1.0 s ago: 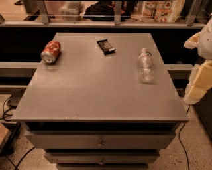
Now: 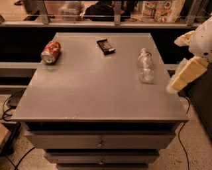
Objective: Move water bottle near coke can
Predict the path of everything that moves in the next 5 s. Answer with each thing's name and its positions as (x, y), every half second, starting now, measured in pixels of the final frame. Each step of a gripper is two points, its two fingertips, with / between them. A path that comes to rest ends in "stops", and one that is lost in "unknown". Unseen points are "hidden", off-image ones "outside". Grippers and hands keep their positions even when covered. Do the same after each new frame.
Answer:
clear plastic water bottle: (146, 66) (146, 66) (146, 66) (146, 66) (146, 66) (141, 64) (131, 59) (120, 50) (108, 35) (94, 27) (92, 27)
robot gripper with yellow fingers: (170, 90)/(176, 42) (162, 86)/(172, 45) (153, 82)/(168, 47) (144, 79)/(162, 51) (132, 78)/(153, 57) (130, 77)/(145, 62) (128, 71)/(138, 60) (123, 62)/(130, 52) (116, 48)/(122, 37) (104, 41)/(111, 28) (102, 41)/(109, 28)

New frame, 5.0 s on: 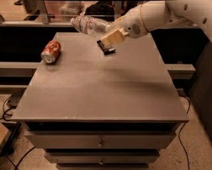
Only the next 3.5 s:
clear plastic water bottle: (92, 27) (78, 31) (73, 36) (74, 41) (77, 49) (79, 54) (81, 56) (82, 57)
robot gripper with yellow fingers: (102, 41)/(109, 28) (89, 45)/(95, 32) (83, 49)/(90, 37) (83, 54)/(89, 42) (84, 60)/(90, 49) (84, 65)/(91, 55) (84, 68)/(95, 54) (83, 70)/(99, 52)

